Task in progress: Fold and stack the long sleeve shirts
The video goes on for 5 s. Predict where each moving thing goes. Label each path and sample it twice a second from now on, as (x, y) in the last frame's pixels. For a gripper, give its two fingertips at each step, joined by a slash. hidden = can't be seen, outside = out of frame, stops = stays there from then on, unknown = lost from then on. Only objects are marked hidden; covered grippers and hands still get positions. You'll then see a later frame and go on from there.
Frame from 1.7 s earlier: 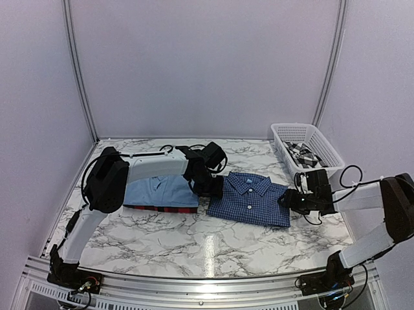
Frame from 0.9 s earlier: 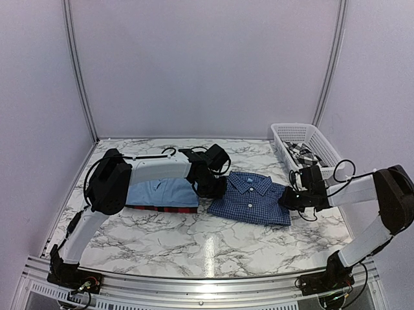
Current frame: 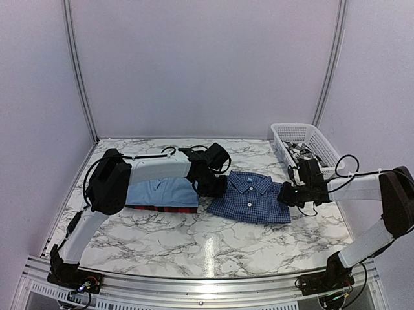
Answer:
dark blue checked shirt: (250, 198) (239, 185) (229, 172) (187, 169) (161, 171) (156, 175) (158, 180) stops
robot's left gripper: (221, 196)/(221, 196) (223, 189)/(223, 189) (211, 166)/(211, 166) (158, 161)/(158, 161) (133, 164)/(133, 164) (130, 166)/(130, 166) (129, 176)/(129, 176) (121, 180)/(130, 178) (115, 179)/(122, 177) (135, 166)/(144, 165) (175, 201)/(194, 195)
robot's right gripper: (277, 197)/(278, 198) (277, 191)/(277, 191) (263, 167)/(263, 167) (206, 160)/(207, 160) (182, 163)/(182, 163) (178, 168)/(178, 168) (185, 174)/(185, 174) (192, 179)/(199, 180) (198, 187)/(206, 188) (204, 180)/(215, 182) (232, 167)/(253, 170)

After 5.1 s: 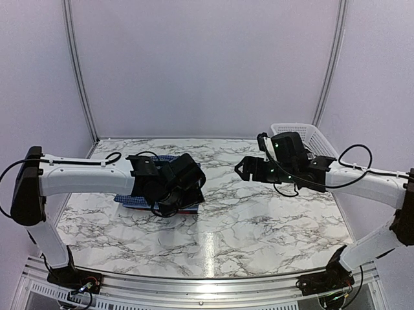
dark blue checked shirt: (159, 182) (159, 182) (159, 182) (151, 177) (130, 168) (121, 157) (123, 151) (125, 149) stops
light blue shirt: (162, 187) (162, 187) (162, 187) (153, 182) (133, 172) (123, 161) (125, 155) (126, 153) (126, 152) (126, 152) hidden
red and black plaid shirt: (162, 191) (162, 191) (162, 191) (153, 185) (133, 175) (123, 164) (125, 158) (127, 156) stops
robot's left gripper: (175, 207)/(199, 197) (183, 220)/(204, 204) (191, 215)/(210, 198) (170, 207)/(188, 191) (151, 197)/(168, 182) (135, 184)/(152, 172) (135, 175)/(152, 164) (139, 171)/(155, 159) (139, 172)/(157, 161) (142, 172)/(164, 164) (141, 164)/(165, 160)
robot's right gripper: (236, 168)/(257, 171) (251, 166)/(273, 168) (254, 172)/(276, 174) (254, 174)/(276, 176) (250, 178)/(272, 180) (242, 178)/(265, 181) (237, 175)/(260, 179) (237, 175)/(260, 179) (237, 175)/(260, 179) (237, 174)/(260, 176) (255, 160)/(279, 163)

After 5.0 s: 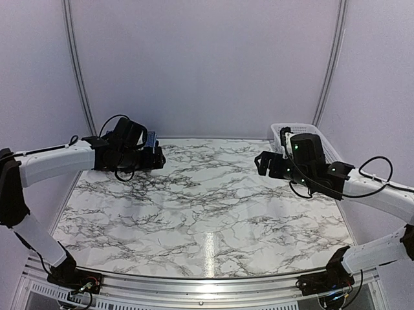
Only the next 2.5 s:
robot's right gripper: (256, 159)/(280, 163) (267, 165)/(291, 169) (278, 159)/(303, 165) (281, 155)/(305, 160) (275, 157)/(299, 159) (274, 157)/(298, 159)

